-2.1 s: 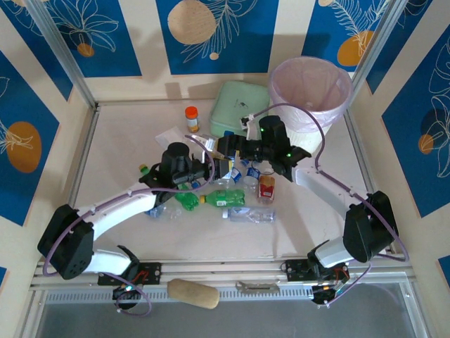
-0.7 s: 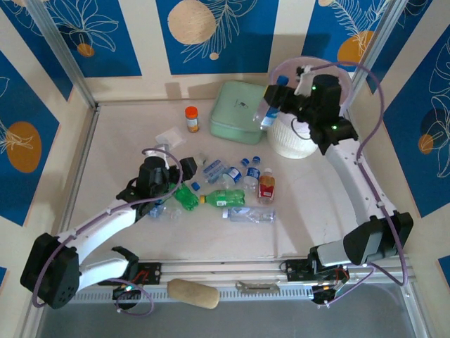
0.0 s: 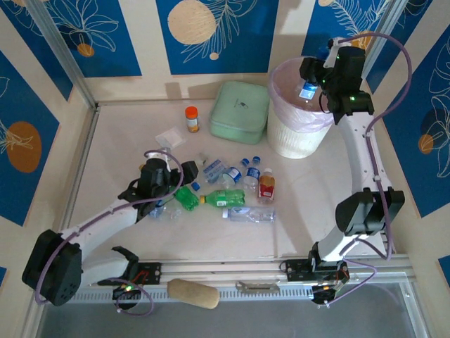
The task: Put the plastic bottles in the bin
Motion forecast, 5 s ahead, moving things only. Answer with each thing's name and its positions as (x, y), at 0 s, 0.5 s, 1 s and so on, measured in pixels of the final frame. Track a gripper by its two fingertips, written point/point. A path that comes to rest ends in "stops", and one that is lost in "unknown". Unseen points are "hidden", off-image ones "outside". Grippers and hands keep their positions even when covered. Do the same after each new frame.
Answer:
slim clear bottle with blue cap: (311, 79) (306, 91) (300, 113) hidden (300, 113) (300, 113) (300, 113) (300, 113) (300, 113) hidden (300, 113)
tea bottle with red and gold label: (266, 187) (266, 187) (266, 187) (266, 187) (266, 187) (267, 187) (267, 187) (267, 187) (266, 175) (263, 137) (282, 87)
robot's left gripper: (172, 171)/(193, 165) (178, 172)/(198, 167) (178, 172)/(198, 166) (180, 173)/(199, 167) (182, 174)/(201, 168) (183, 171)/(202, 166) (183, 171)/(203, 165) (184, 171)/(203, 165) (183, 170)/(202, 164) (166, 170)/(184, 161) (167, 170)/(185, 162)
robot's right gripper: (307, 63)/(322, 66) (300, 79)/(314, 82) (293, 76)/(315, 80) (263, 118)/(284, 119) (255, 169)/(275, 172) (259, 183)/(279, 186) (260, 187)/(277, 189) (261, 189)/(276, 191) (263, 183)/(275, 185) (254, 150)/(265, 151) (271, 84)/(282, 85)

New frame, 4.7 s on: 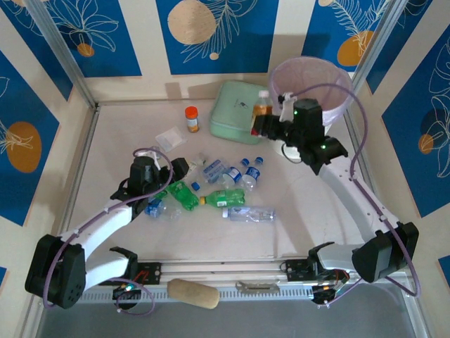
tea bottle with red and gold label: (262, 115) (295, 68) (297, 80) (299, 90) hidden hidden hidden hidden hidden hidden hidden
blue-label bottle with white cap: (160, 210) (160, 210) (160, 210) (160, 210) (160, 210) (160, 210) (160, 210) (159, 210) (158, 211) (161, 207) (178, 185)
robot's left gripper: (166, 171)/(184, 162) (169, 171)/(187, 163) (172, 173)/(189, 165) (172, 174)/(189, 166) (170, 176)/(187, 167) (148, 184)/(169, 171) (143, 218)/(159, 197) (157, 220)/(171, 199) (159, 221)/(172, 203) (156, 219)/(165, 207) (152, 191)/(162, 183)
robot's right gripper: (257, 120)/(268, 121) (289, 71)/(301, 74) (299, 80)/(311, 83) (293, 84)/(312, 90) (281, 82)/(306, 87) (247, 126)/(271, 126) (243, 130)/(266, 132) (243, 131)/(266, 133) (244, 133)/(267, 134) (244, 134)/(267, 136) (239, 134)/(260, 135)

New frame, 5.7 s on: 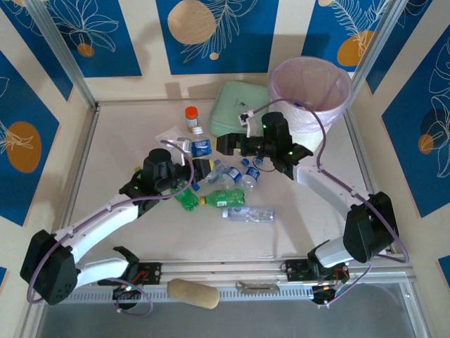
blue-label bottle with white cap: (202, 154) (208, 156) (211, 156) (225, 146) (265, 100) (301, 83) (311, 82) (300, 96) (290, 101) stops
robot's left gripper: (201, 160)/(211, 162) (211, 163)/(219, 166) (210, 163)/(219, 165) (202, 161)/(218, 166) (175, 171)/(196, 165) (174, 176)/(194, 169) (174, 177)/(193, 169) (174, 177)/(193, 169) (174, 177)/(193, 169) (172, 176)/(191, 167) (181, 172)/(200, 165)
robot's right gripper: (214, 143)/(229, 142) (202, 143)/(213, 143) (201, 146)/(209, 146) (215, 137)/(226, 137) (258, 87)/(272, 87) (309, 61)/(325, 64) (305, 70)/(320, 74) (298, 74)/(321, 81) (294, 72)/(317, 79) (267, 101)/(292, 102) (251, 160)/(273, 165)

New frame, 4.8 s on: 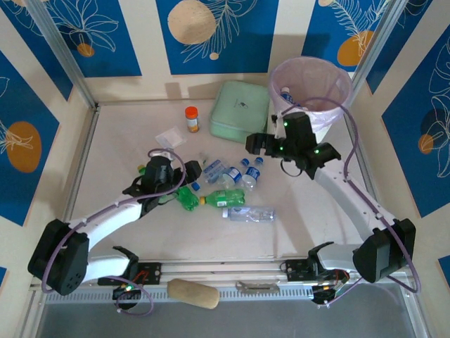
clear Pepsi bottle with blue cap: (252, 175) (252, 175) (252, 175) (252, 175) (254, 166) (269, 135) (296, 87) (313, 63) (314, 66) (311, 88) (306, 93)
robot's left gripper: (178, 174)/(197, 166) (181, 172)/(200, 166) (180, 172)/(199, 166) (180, 173)/(199, 166) (180, 173)/(199, 166) (196, 169)/(212, 166) (203, 169)/(216, 168) stops
robot's right gripper: (251, 142)/(274, 143) (250, 171)/(271, 179) (245, 172)/(263, 182) (245, 174)/(258, 182) (246, 173)/(256, 178) (252, 142)/(262, 145) (284, 89)/(296, 91) (303, 65)/(315, 67) (306, 67)/(318, 71) (304, 73)/(324, 80) (302, 67)/(325, 76)

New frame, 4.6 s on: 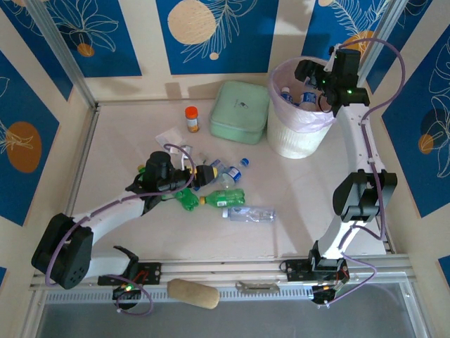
clear Pepsi bottle with blue cap: (233, 175) (233, 175) (233, 175) (233, 175) (233, 175) (234, 175) (235, 175) (236, 172) (234, 164) (232, 157) (240, 137)
robot's left gripper: (201, 171)/(215, 170) (202, 168)/(217, 167) (200, 165)/(215, 164) (187, 163)/(203, 160) (182, 167)/(199, 164) (180, 169)/(198, 166) stops
robot's right gripper: (303, 69)/(326, 78) (298, 67)/(322, 75) (259, 97)/(284, 99) (242, 144)/(264, 149) (232, 163)/(252, 174) (227, 171)/(245, 182) (228, 173)/(244, 184) (232, 176)/(244, 184) (233, 176)/(243, 182) (226, 164)/(237, 166) (231, 143)/(242, 144)

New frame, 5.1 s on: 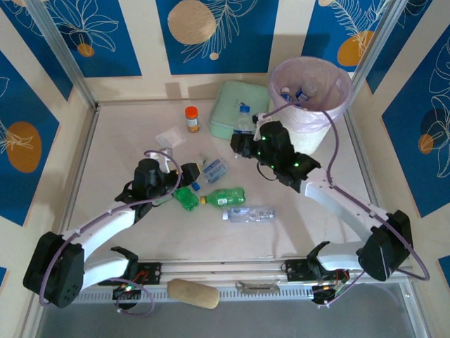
clear Pepsi bottle with blue cap: (243, 131) (291, 92) (324, 69) (314, 69) (308, 75) (308, 96) (309, 102) stops
robot's left gripper: (180, 171)/(197, 166) (187, 170)/(203, 167) (199, 174)/(214, 171) (200, 171)/(215, 169) (198, 171)/(214, 169) (198, 171)/(214, 169) (193, 170)/(209, 168) (154, 176)/(175, 167) (135, 185)/(158, 174) (139, 192)/(161, 182) (143, 192)/(160, 184)
robot's right gripper: (235, 137)/(247, 137) (279, 97)/(291, 100) (312, 72)/(324, 77) (303, 72)/(315, 76) (299, 79)/(310, 83) (294, 77)/(315, 85) (285, 75)/(308, 81) (247, 109)/(271, 108) (229, 142)/(251, 143) (227, 149)/(249, 151) (227, 150)/(249, 152)

